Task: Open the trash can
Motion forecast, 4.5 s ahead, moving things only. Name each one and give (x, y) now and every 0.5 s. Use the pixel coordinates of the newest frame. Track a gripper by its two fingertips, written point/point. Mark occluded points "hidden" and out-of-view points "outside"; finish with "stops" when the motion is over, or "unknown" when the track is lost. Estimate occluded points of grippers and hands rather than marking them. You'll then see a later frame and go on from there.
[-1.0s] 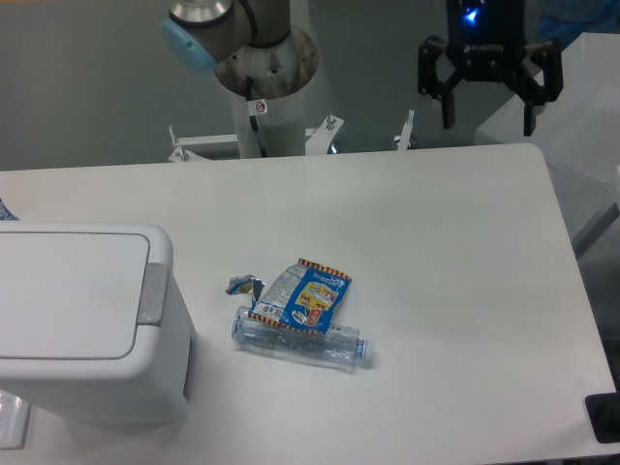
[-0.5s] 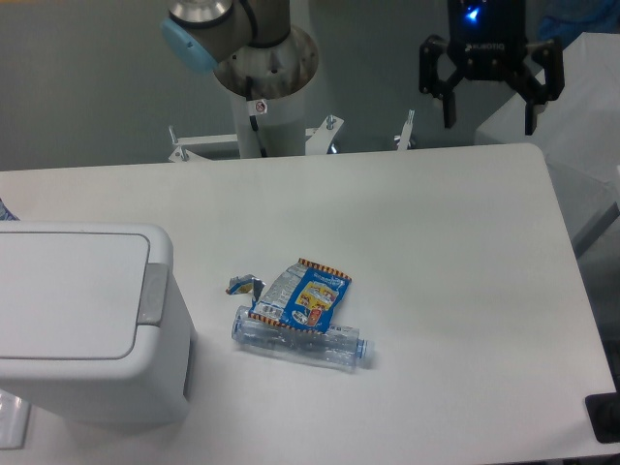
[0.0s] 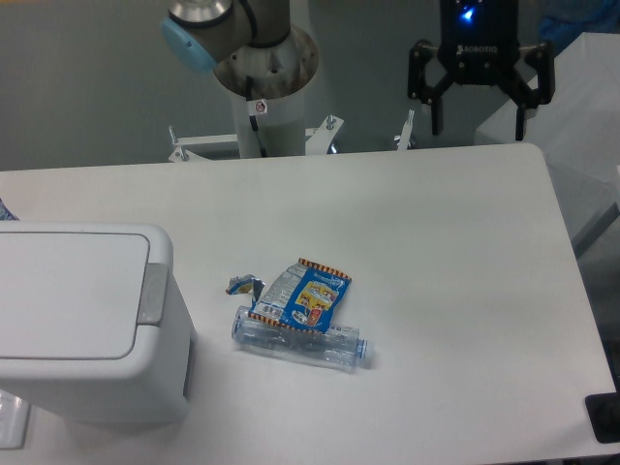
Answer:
white trash can lid: (70, 294) (70, 294) (70, 294) (70, 294) (70, 294) (70, 294) (63, 289) (52, 280) (45, 274) hidden
gripper: (515, 136)/(437, 131) (477, 152)/(397, 150) (389, 207)/(309, 207) (311, 254)/(234, 259) (278, 278)/(205, 292) (250, 282)/(176, 297) (240, 284)/(167, 300) (239, 286)/(168, 302) (239, 287)/(168, 303) (247, 287)/(170, 303)

